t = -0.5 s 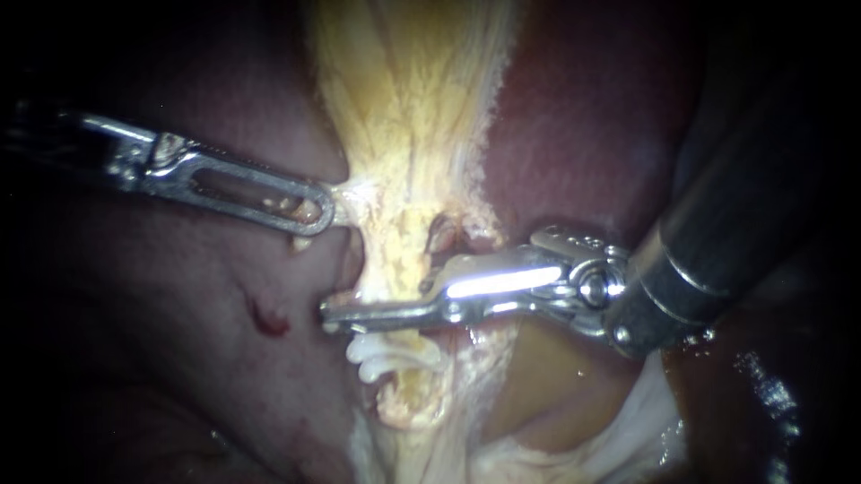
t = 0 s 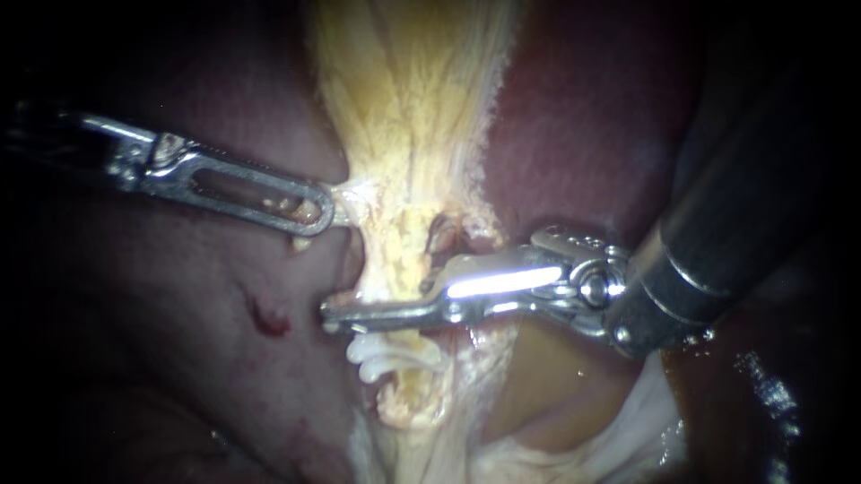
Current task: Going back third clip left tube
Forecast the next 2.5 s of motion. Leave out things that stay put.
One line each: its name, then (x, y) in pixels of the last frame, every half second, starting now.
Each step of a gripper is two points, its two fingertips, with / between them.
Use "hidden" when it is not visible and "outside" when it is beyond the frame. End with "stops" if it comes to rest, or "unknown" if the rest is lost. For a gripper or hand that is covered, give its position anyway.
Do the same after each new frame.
white surgical clip: (377, 312) (385, 297) (396, 266) (388, 277) (382, 284) (381, 285)
pale yellow tubular duct: (402, 312) (408, 309) (416, 296) (409, 302) (404, 307) (402, 308)
right gripper: (323, 323)/(324, 307) (335, 333)/(338, 284) (346, 308)/(354, 245) (395, 310)/(398, 239) (464, 310)/(463, 230) (523, 308)/(519, 223)

